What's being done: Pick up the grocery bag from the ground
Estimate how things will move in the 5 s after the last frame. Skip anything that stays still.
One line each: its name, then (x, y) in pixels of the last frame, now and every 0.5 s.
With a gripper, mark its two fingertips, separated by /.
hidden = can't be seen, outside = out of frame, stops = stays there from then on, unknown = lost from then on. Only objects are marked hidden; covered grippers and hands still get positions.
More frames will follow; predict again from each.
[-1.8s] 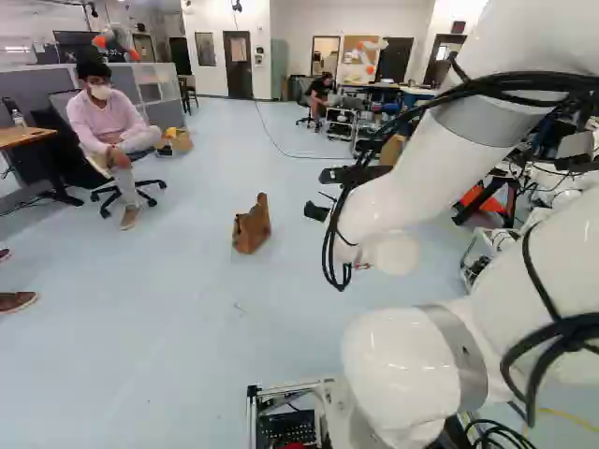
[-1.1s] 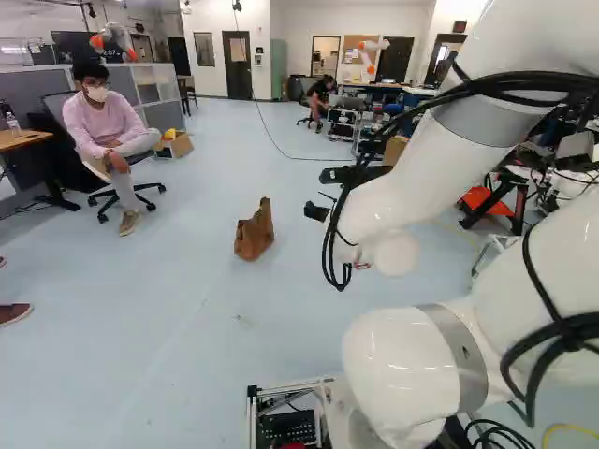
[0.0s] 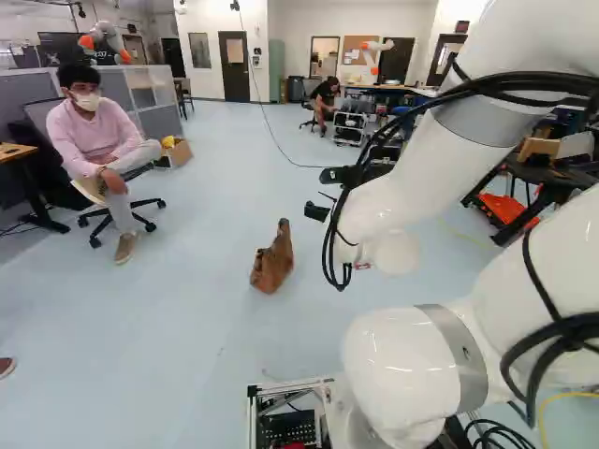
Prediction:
brown paper grocery bag: (273, 261) (294, 279) (309, 301) (317, 325) stops
robot's right gripper: (309, 205)/(349, 203) (309, 205)/(349, 203) (309, 205)/(349, 203) (309, 205)/(349, 203) (308, 203)/(348, 201) (305, 212)/(343, 210) (304, 227)/(339, 227) (304, 253)/(338, 256) (311, 265)/(344, 272) (320, 275)/(351, 284) (320, 286)/(350, 295)

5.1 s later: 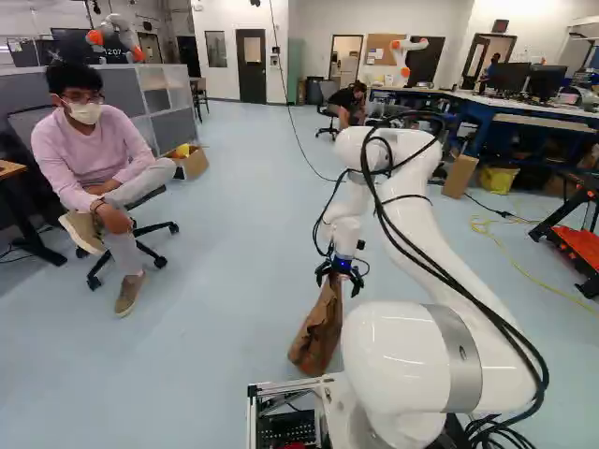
brown paper grocery bag: (318, 328) (318, 330) (318, 333) (317, 335) (320, 334) (321, 327) (325, 315) (329, 301) (332, 290) (335, 280) (338, 268)
robot's right gripper: (320, 287)/(350, 296) (319, 297)/(348, 306) (317, 305)/(346, 313) (321, 308)/(341, 314) (331, 310)/(332, 310) (332, 301)/(333, 301) (335, 290)/(336, 291) (339, 275)/(340, 275) (342, 265)/(343, 265) (346, 255)/(347, 255) (349, 242)/(350, 243)

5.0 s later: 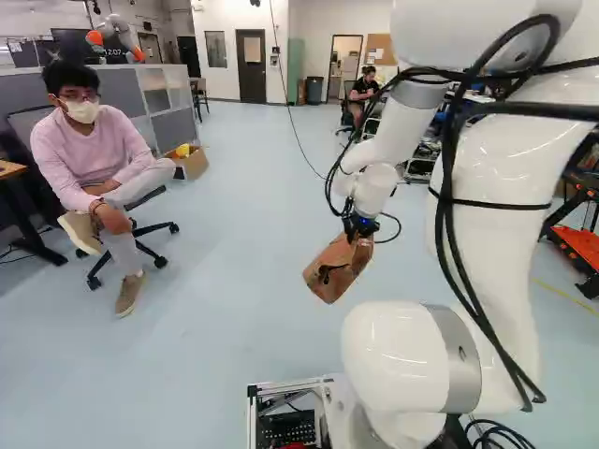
brown paper grocery bag: (338, 268) (341, 252) (345, 237) (349, 230) (350, 231) (351, 232) (351, 231) (349, 230) (347, 229) (339, 225) (331, 221)
robot's right gripper: (349, 242)/(350, 243) (353, 229)/(354, 229) (357, 214)/(358, 214) (359, 208)/(360, 208) (359, 208)/(360, 208) (359, 208)/(360, 208) (359, 208)/(360, 208) (357, 207)/(359, 208) (354, 207)/(355, 207) (347, 205)/(349, 205) (338, 204)/(339, 204)

